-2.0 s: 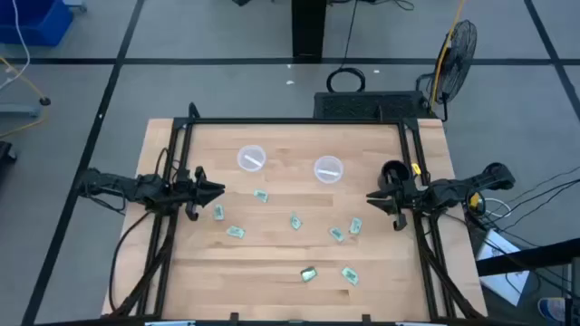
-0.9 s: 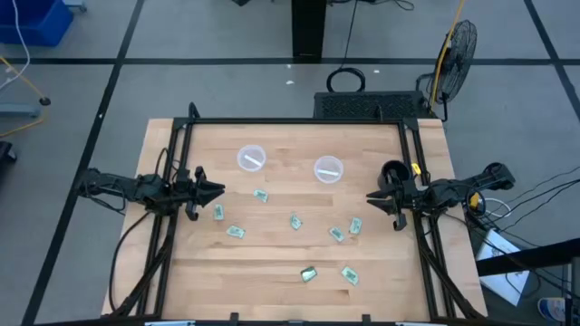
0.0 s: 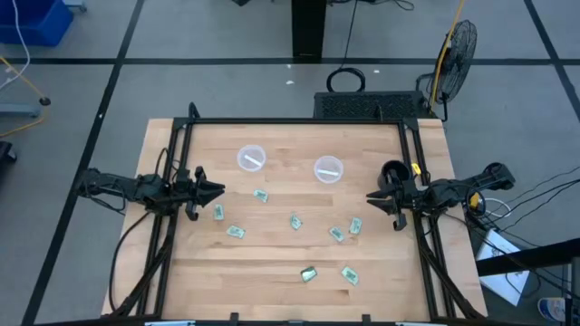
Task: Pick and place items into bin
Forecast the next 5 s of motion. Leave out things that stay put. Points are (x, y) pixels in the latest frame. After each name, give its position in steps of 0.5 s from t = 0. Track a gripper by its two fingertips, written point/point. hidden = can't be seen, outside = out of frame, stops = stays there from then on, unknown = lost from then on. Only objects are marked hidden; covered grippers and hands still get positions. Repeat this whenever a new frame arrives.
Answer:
robot's left gripper: (225, 187)/(224, 192) (225, 187)/(224, 192) (220, 169)/(221, 173) (221, 170)/(222, 173) (219, 167)/(220, 171) (201, 147)/(201, 151) (241, 168)/(244, 173) (238, 200)/(241, 203) (219, 207)/(223, 210) (220, 204)/(221, 204) (245, 172)/(245, 172)

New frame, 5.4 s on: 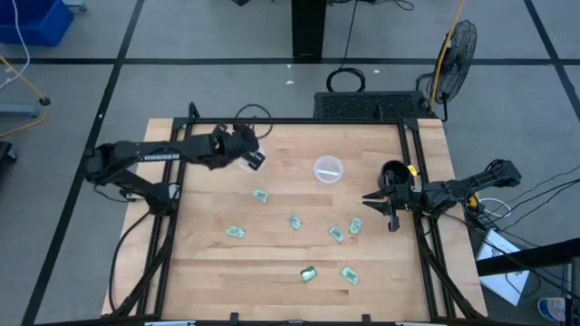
small green packet: (355, 225) (355, 225) (355, 225) (355, 225) (355, 225) (355, 225) (355, 225) (354, 225) (353, 225) (352, 224) (346, 215)
robot's left gripper: (249, 139)/(249, 139) (252, 151)/(252, 151) (252, 156)/(252, 156) (253, 159)/(254, 159) (252, 157)/(255, 161) (253, 155)/(257, 159) (260, 142)/(264, 147) (265, 144)/(269, 149) stops
robot's right gripper: (363, 202)/(363, 198) (363, 203)/(362, 198) (362, 203)/(362, 199) (362, 203)/(362, 199) (362, 203)/(362, 199) (365, 210)/(364, 206) (362, 214)/(360, 206) (359, 223)/(357, 213) (356, 224)/(355, 215) (356, 221)/(356, 217) (346, 215)/(346, 215)

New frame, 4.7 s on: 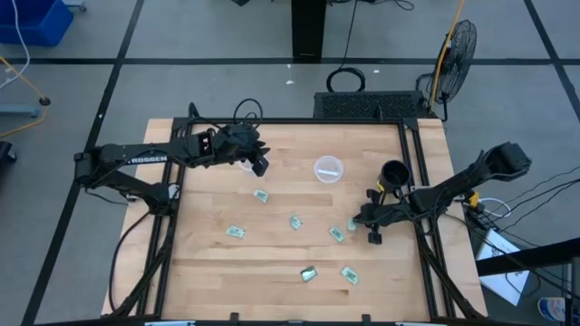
small green packet: (352, 224) (338, 199) (332, 168) hidden hidden (330, 173) stops
robot's left gripper: (266, 143)/(270, 148) (266, 143)/(270, 148) (266, 143)/(270, 148) (265, 142)/(270, 147) (264, 141)/(269, 146) (264, 141)/(269, 146) (264, 141)/(269, 146) (262, 144)/(266, 148) (263, 175)/(265, 181) (266, 193)/(268, 200) (264, 194)/(268, 199)
robot's right gripper: (354, 219)/(354, 219) (342, 194)/(342, 194) (337, 152)/(337, 152) (333, 161)/(333, 161) (329, 168)/(329, 168) (329, 169)/(329, 168) (328, 170)/(329, 166) (327, 161)/(328, 156) (325, 166)/(326, 162) stops

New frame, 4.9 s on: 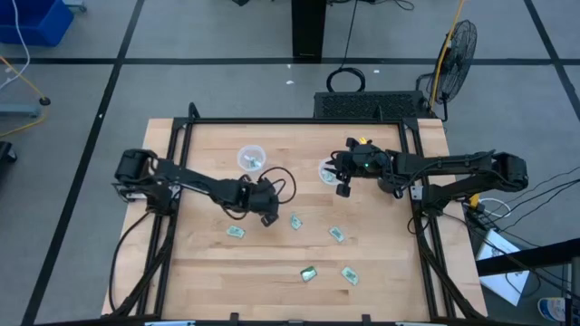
robot's left gripper: (264, 195)/(268, 200) (267, 194)/(271, 199) (264, 192)/(268, 197) (263, 193)/(267, 197) (265, 195)/(265, 196) (269, 172)/(269, 172) (260, 150)/(260, 150) (257, 156)/(257, 157) (256, 162)/(256, 162) (254, 160)/(259, 163) (257, 152)/(261, 155)

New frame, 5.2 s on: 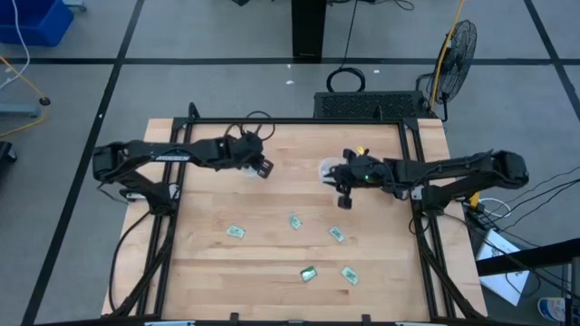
small green packet: (336, 235) (336, 235) (336, 235) (336, 235) (335, 235) (334, 235) (333, 235) (333, 232) (329, 204) (341, 170) (339, 169)
robot's left gripper: (260, 154)/(264, 157) (268, 165)/(271, 169) (268, 166)/(272, 169) (269, 165)/(272, 168) (269, 164)/(273, 168) (271, 163)/(274, 167) (271, 163)/(274, 167) (271, 163)/(274, 167) (271, 163)/(274, 167) (271, 163)/(275, 167) (269, 159)/(273, 162)
robot's right gripper: (324, 182)/(325, 177) (338, 216)/(338, 207) (338, 238)/(336, 228) (338, 234)/(337, 225) (334, 234)/(333, 225) (331, 231)/(331, 223) (332, 230)/(331, 224) (331, 227)/(331, 227) (330, 197)/(330, 197) (341, 166)/(341, 166) (338, 166)/(338, 166)

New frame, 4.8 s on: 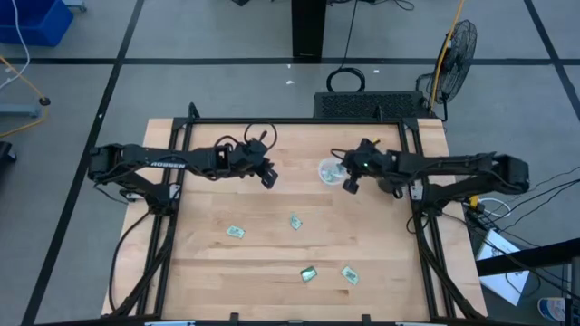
robot's left gripper: (270, 160)/(274, 164) (269, 159)/(273, 162) (269, 159)/(273, 162) (269, 159)/(273, 162) (277, 173)/(279, 179) (264, 211)/(264, 217) (239, 229)/(241, 234) (239, 233)/(241, 238) (236, 233)/(237, 238) (236, 231)/(237, 231) (249, 219)/(249, 219)

